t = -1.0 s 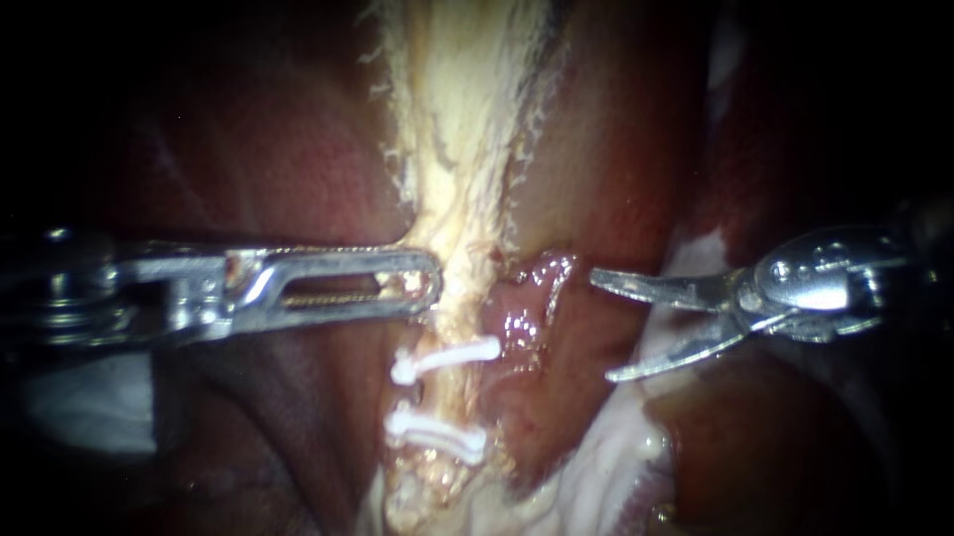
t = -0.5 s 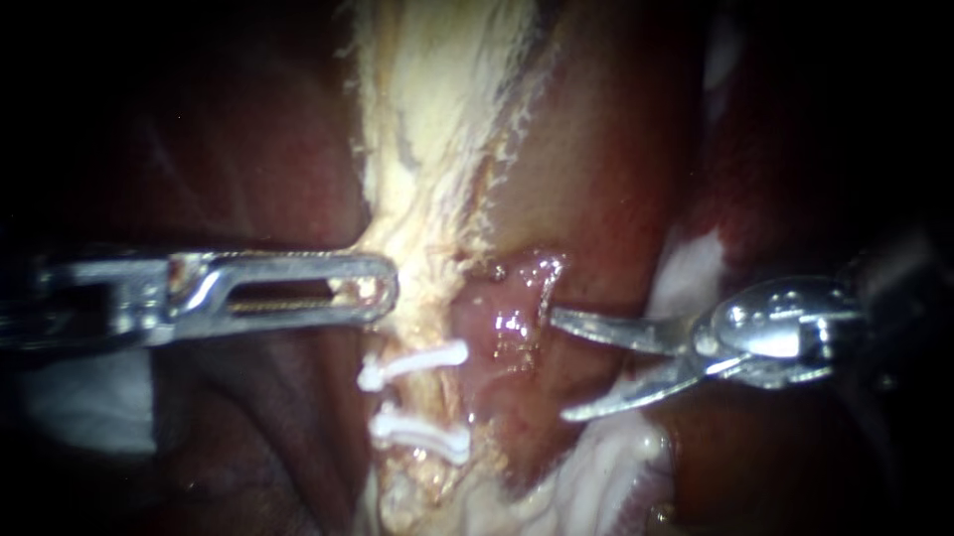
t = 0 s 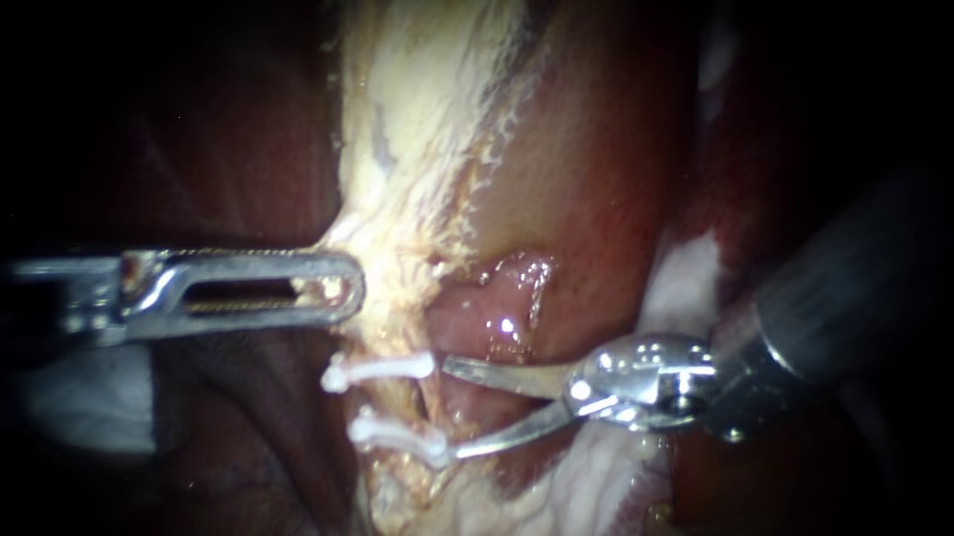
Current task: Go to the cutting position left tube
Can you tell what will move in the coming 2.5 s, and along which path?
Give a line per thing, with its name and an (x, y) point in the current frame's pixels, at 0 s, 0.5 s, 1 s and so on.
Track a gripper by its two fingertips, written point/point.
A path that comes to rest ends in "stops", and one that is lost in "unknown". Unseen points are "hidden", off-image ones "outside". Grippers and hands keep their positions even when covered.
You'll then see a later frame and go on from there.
white double surgical clip: (400, 438) (389, 433) (387, 434) (385, 439) (382, 445) (379, 445)
right gripper: (444, 363)/(452, 454) (411, 384)/(423, 463) (386, 390)/(390, 471) (354, 390)/(358, 467) (324, 396)/(338, 478) (301, 397)/(316, 475)

